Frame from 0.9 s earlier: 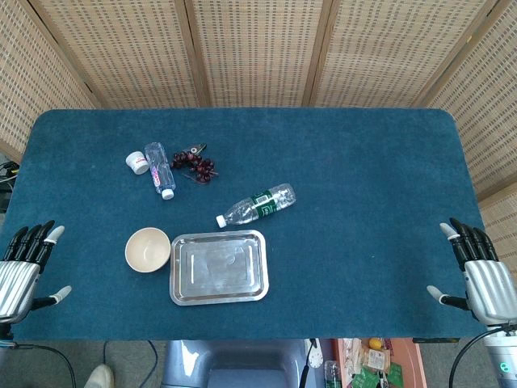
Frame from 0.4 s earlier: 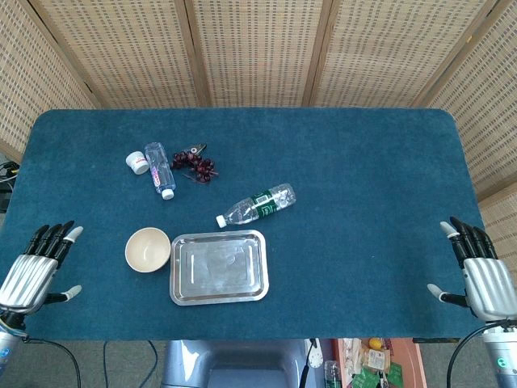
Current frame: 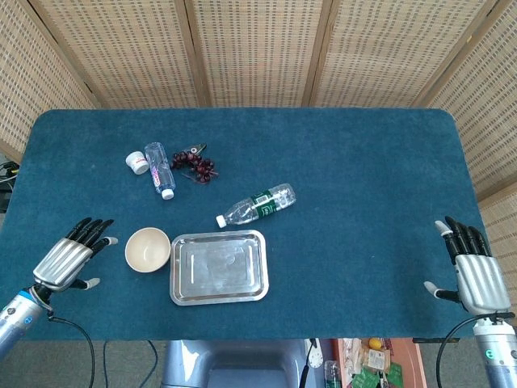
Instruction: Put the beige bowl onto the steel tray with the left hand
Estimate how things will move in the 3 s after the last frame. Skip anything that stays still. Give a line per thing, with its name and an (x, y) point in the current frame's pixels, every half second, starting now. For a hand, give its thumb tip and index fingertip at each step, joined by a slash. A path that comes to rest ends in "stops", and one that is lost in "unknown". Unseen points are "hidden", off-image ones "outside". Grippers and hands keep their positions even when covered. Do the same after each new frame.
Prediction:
beige bowl: (148, 250) (148, 250) (150, 247) (150, 237) (187, 255) (216, 271) (217, 272)
left robot hand: (99, 280)/(116, 240) (123, 277)/(135, 247) (133, 266)/(141, 248) (133, 258)/(141, 242) (168, 270)/(179, 258) (192, 281)/(214, 266) (188, 284)/(225, 259)

